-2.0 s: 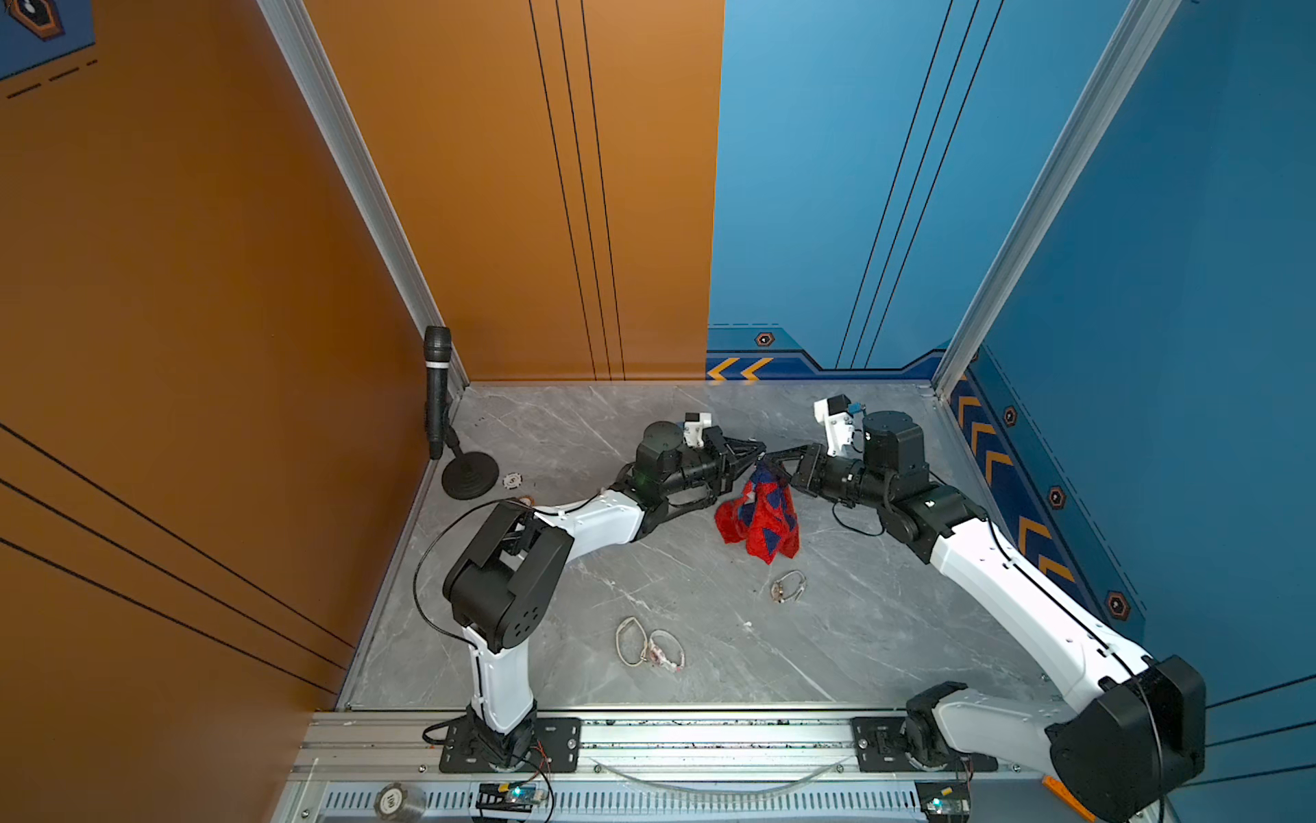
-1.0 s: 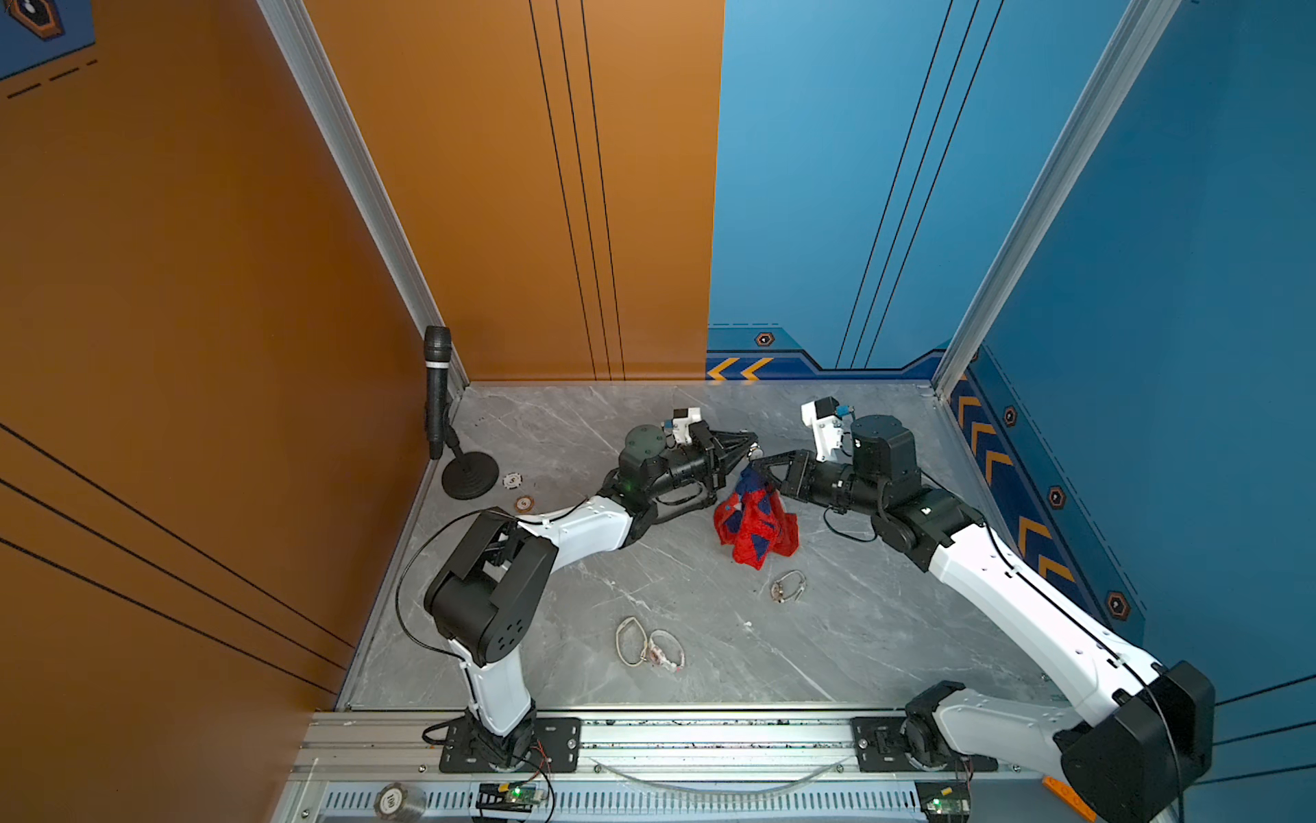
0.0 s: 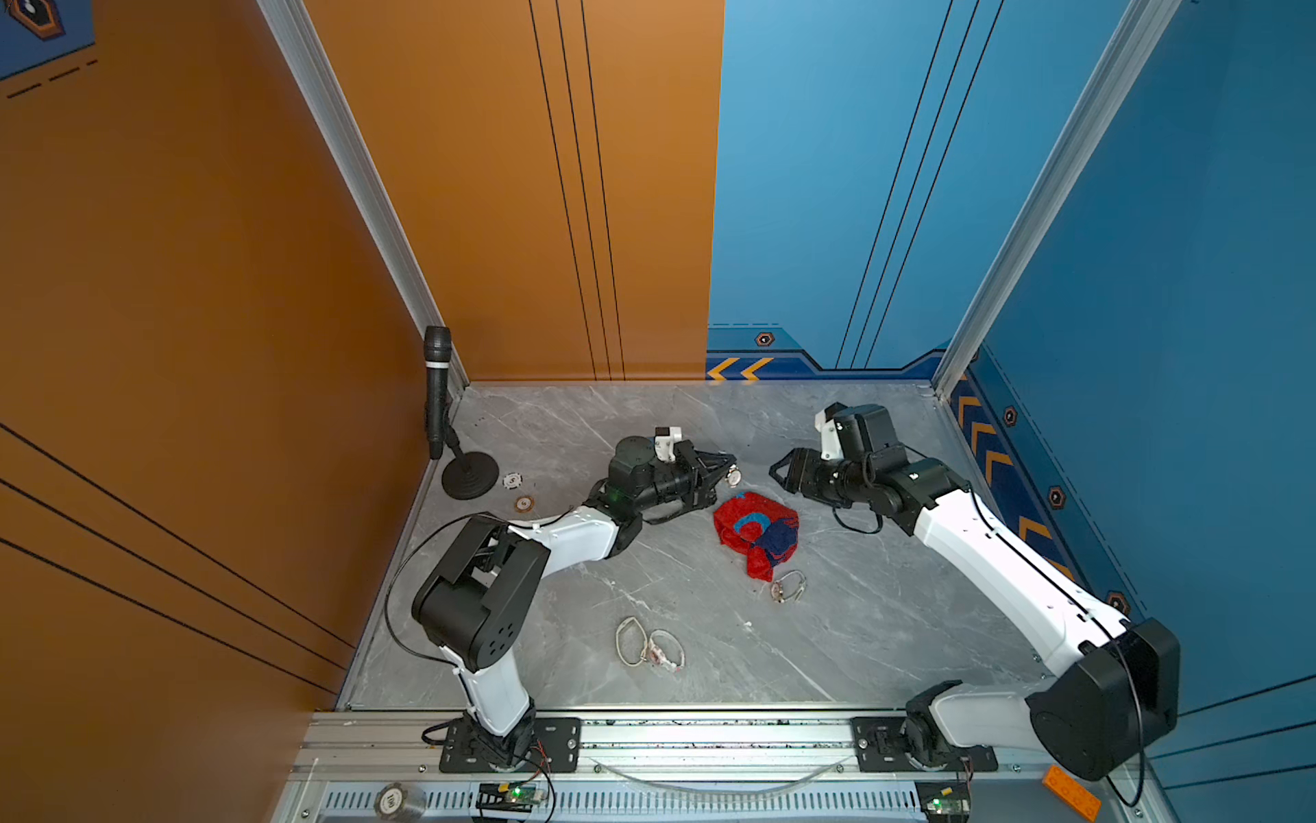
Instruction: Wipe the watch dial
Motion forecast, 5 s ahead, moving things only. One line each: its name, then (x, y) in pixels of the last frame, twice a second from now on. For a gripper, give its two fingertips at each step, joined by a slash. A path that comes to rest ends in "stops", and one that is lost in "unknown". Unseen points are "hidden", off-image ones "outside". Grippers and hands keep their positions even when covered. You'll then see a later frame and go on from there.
red and blue cloth: (757, 531) (757, 531) (757, 531) (758, 514) (755, 511) (757, 511) (763, 507) (787, 501) stops
rose-gold watch with white dial: (734, 477) (728, 483) (727, 486) (746, 470) (755, 463) (759, 462) (762, 467) (773, 476) stops
robot's left gripper: (733, 460)/(733, 460) (725, 470)/(725, 470) (730, 471)/(730, 471) (750, 452)/(750, 452) (761, 448)/(761, 448) (762, 447)/(762, 447) (767, 451)/(767, 451) (778, 461)/(778, 461) stops
robot's right gripper: (775, 473)/(801, 482) (777, 527)/(802, 534) (777, 525)/(778, 525) (765, 477)/(766, 478) (762, 477)/(763, 477) (761, 474)/(762, 475) (779, 467)/(780, 468) (790, 465)/(791, 466) (797, 471)/(798, 472) (779, 467)/(780, 468) (792, 464)/(793, 465)

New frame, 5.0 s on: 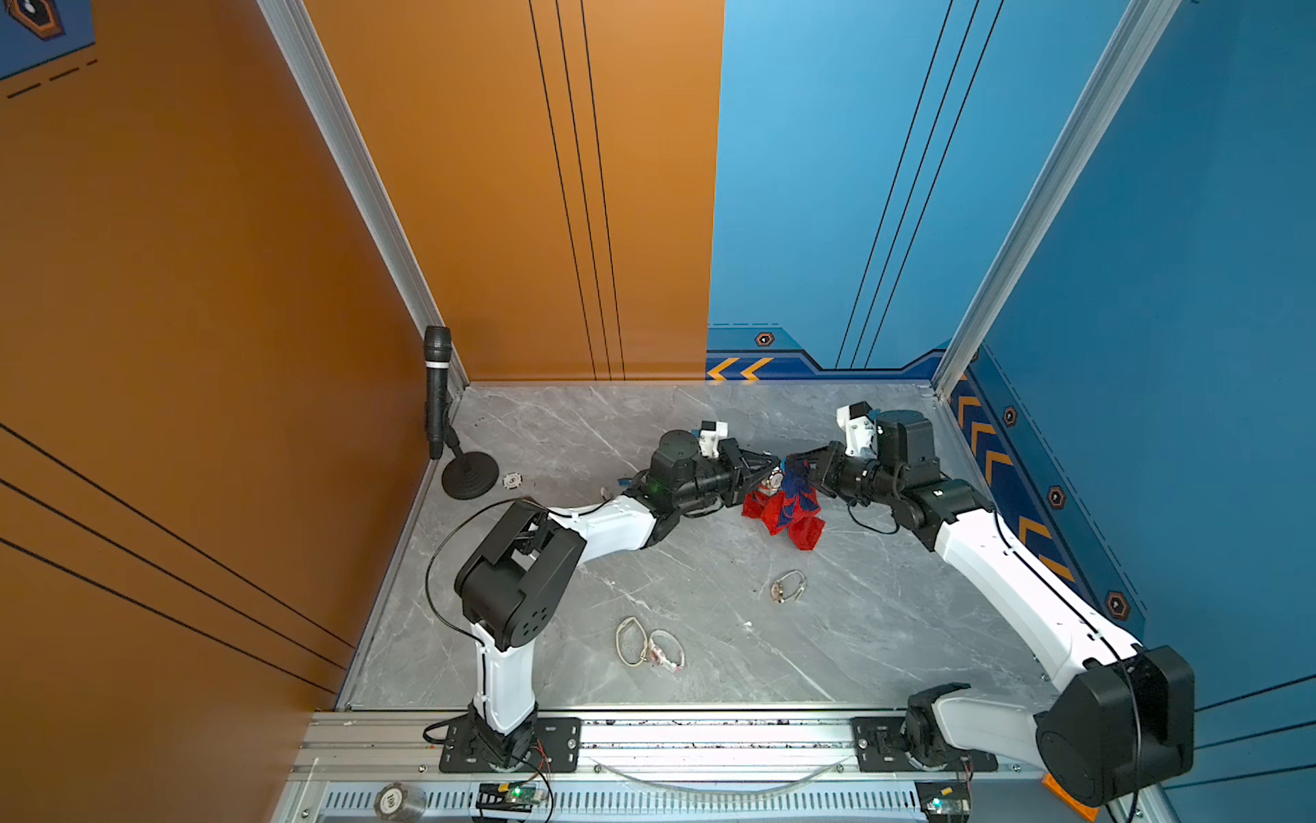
red and blue cloth: (786, 508) (786, 510) (786, 512) (787, 509) (784, 518) (787, 523) (789, 525) (790, 522) (792, 518) (835, 505) (875, 513)
robot's right gripper: (791, 463)/(792, 464) (790, 467)/(791, 467) (781, 475)/(782, 476) (801, 476)/(802, 477) (790, 486)/(791, 486) (782, 492)/(783, 493) (783, 493)/(784, 493) (793, 489)/(794, 489) (784, 489)/(785, 490) (876, 474)/(877, 475) (898, 470)/(899, 471)

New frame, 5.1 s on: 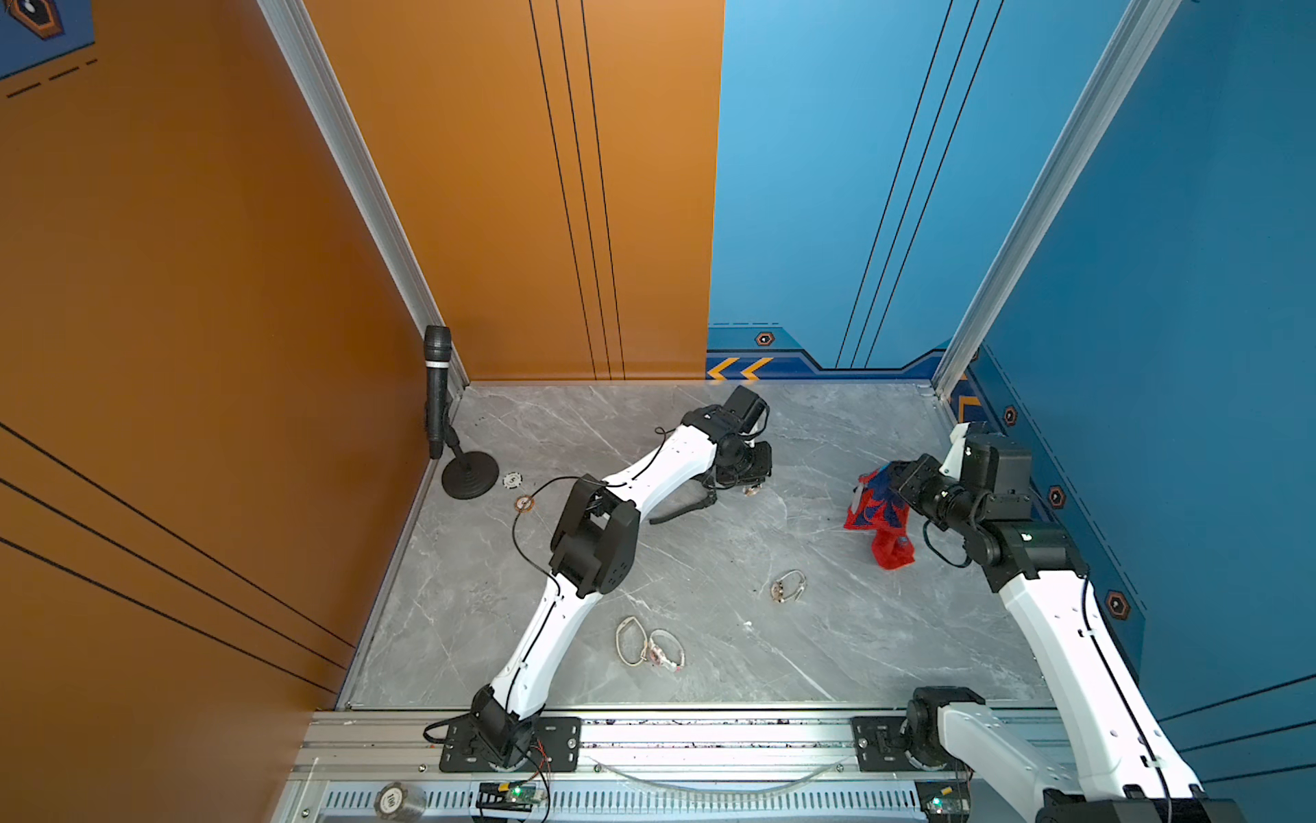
red and blue cloth: (880, 514) (872, 510) (872, 512) (872, 516) (871, 521) (870, 523) (869, 523) (867, 525) (866, 525) (859, 528) (854, 529)
slim metal bracelet watch: (786, 588) (786, 588) (786, 588) (786, 588) (786, 588) hidden (786, 592) (779, 590) (771, 587) (738, 553) (709, 560)
robot's left gripper: (764, 481)/(764, 481) (750, 498)/(758, 498) (755, 496)/(769, 497) (774, 565)/(789, 575) (789, 587)/(803, 599) (795, 601)/(809, 614) (794, 597)/(807, 610) (783, 593)/(794, 607) (781, 592)/(782, 593) (754, 545)/(754, 545) (713, 557)/(715, 557)
robot's right gripper: (896, 470)/(897, 471) (891, 473)/(892, 474) (890, 474)/(892, 475) (888, 483)/(889, 484) (888, 486)/(890, 487) (886, 489)/(887, 490) (885, 492)/(886, 493) (884, 492)/(885, 493) (882, 492)/(883, 493) (868, 495)/(869, 496) (854, 496)/(855, 497)

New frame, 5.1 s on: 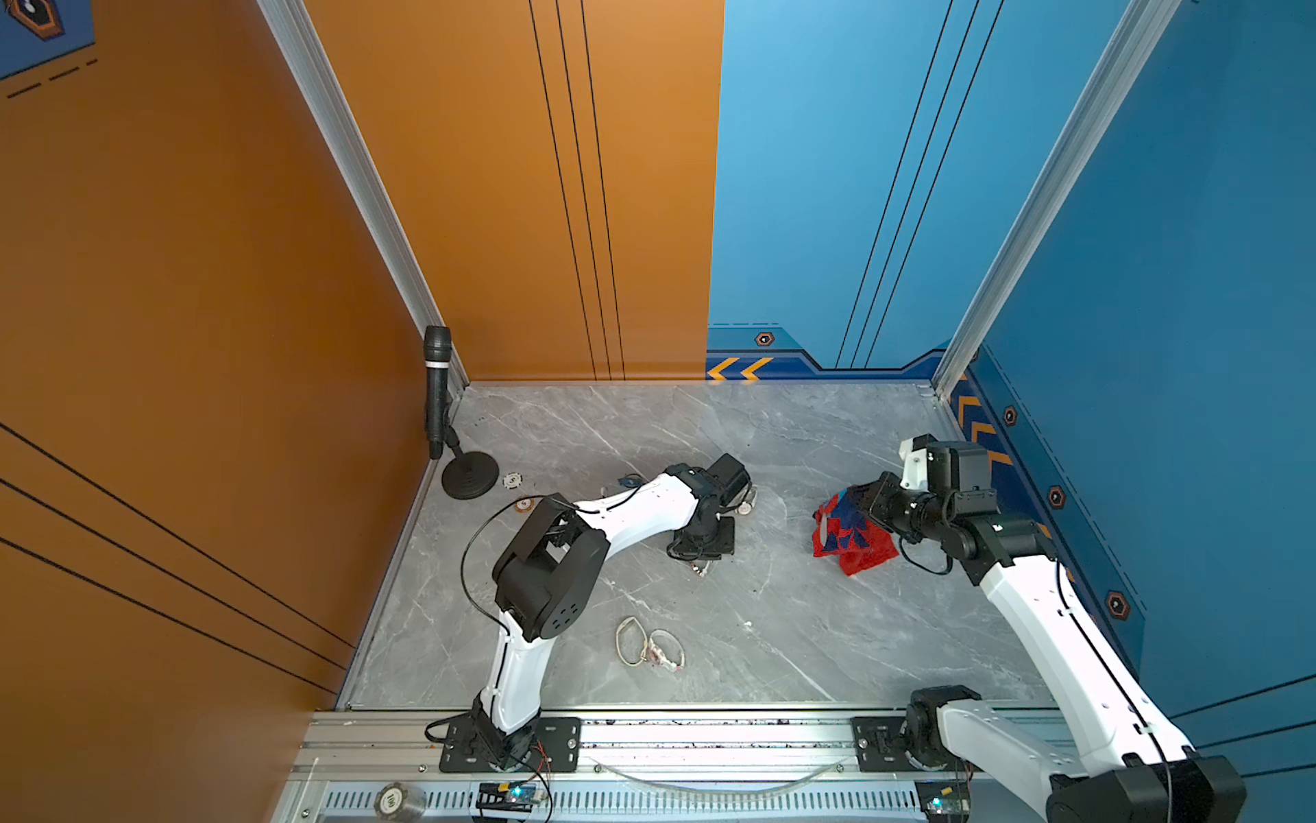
red and blue cloth: (853, 529) (853, 529) (853, 529) (853, 529) (851, 531) (818, 531) (798, 531) (791, 522) (785, 514) (802, 522) (793, 522)
slim metal bracelet watch: (703, 564) (703, 564) (703, 566) (698, 569) (714, 537) (751, 494) (759, 467) (766, 466) (774, 465) stops
robot's left gripper: (711, 558)/(716, 558) (708, 559)/(723, 563) (699, 566)/(712, 573) (700, 575)/(701, 575) (724, 534)/(725, 534) (757, 482)/(757, 481) (763, 454)/(763, 454) (777, 451)/(777, 451) (779, 453)/(779, 453) stops
robot's right gripper: (853, 496)/(854, 497) (853, 495)/(854, 496) (853, 495)/(854, 496) (853, 495)/(854, 496) (846, 497)/(847, 498) (811, 499)/(812, 500) (782, 495)/(784, 495) (775, 481)/(776, 481) (781, 475)/(781, 476) (826, 485)/(827, 486) (798, 481)/(799, 482)

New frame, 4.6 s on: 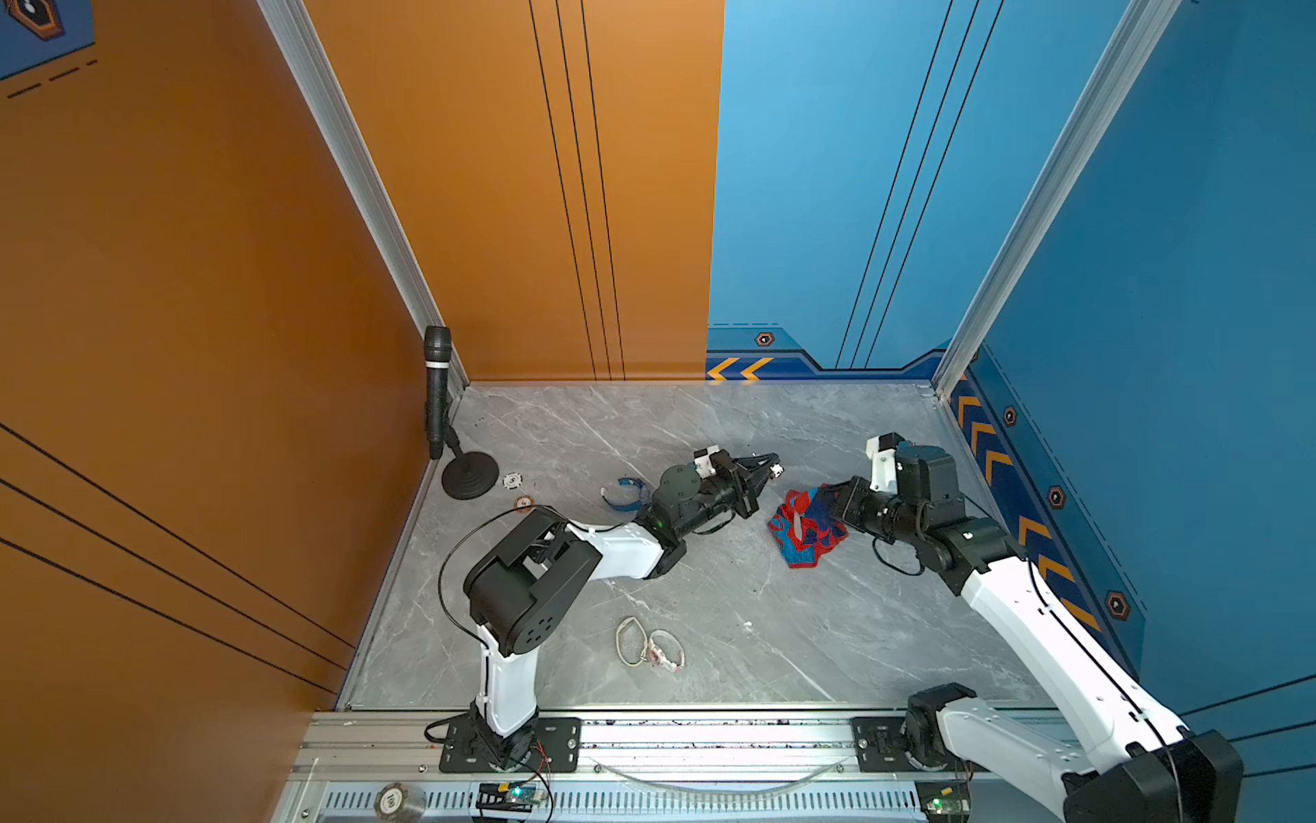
robot's left gripper: (778, 459)/(778, 458) (786, 460)/(786, 460) (789, 462)/(788, 461) (789, 457)/(789, 457) (787, 461)/(787, 460) (798, 453)/(797, 453) (802, 459)/(802, 459) (801, 460)/(801, 460) (796, 460)/(795, 460) (803, 463)/(803, 462) (808, 468)/(808, 468)
robot's right gripper: (824, 495)/(825, 495) (794, 483)/(795, 483) (791, 483)/(792, 483) (794, 476)/(794, 477) (829, 480)/(830, 481) (817, 481)/(818, 481) (814, 474)/(815, 475) (835, 472)/(836, 473) (822, 485)/(823, 485) (813, 476)/(814, 476) (831, 458)/(831, 459)

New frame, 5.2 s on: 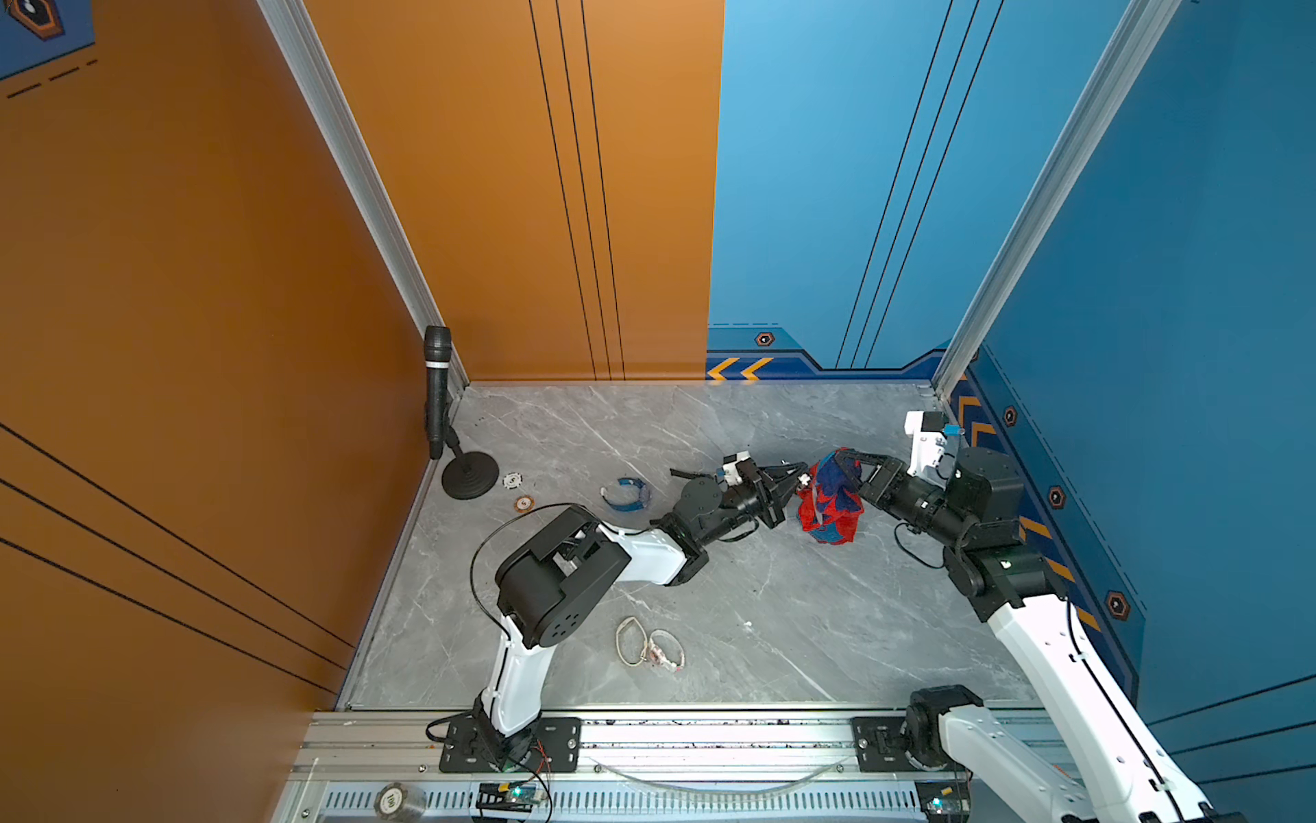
red and blue cloth: (831, 500) (820, 521) (815, 525) (814, 525) (816, 525) (821, 521) (827, 515) (829, 517) (820, 525) (805, 533) (796, 538)
robot's left gripper: (807, 468)/(807, 468) (806, 470)/(806, 469) (811, 467)/(811, 467) (814, 465)/(814, 465) (815, 466)/(815, 465) (829, 474)/(829, 473) (821, 491)/(821, 491) (806, 477)/(805, 477) (803, 462)/(803, 461) (796, 470)/(796, 469) (802, 477)/(802, 477)
robot's right gripper: (841, 458)/(842, 458) (832, 484)/(833, 484) (820, 481)/(820, 481) (819, 479)/(820, 479) (829, 474)/(829, 475) (836, 470)/(836, 471) (848, 464)/(848, 466) (853, 466)/(853, 467) (792, 515)/(793, 515) stops

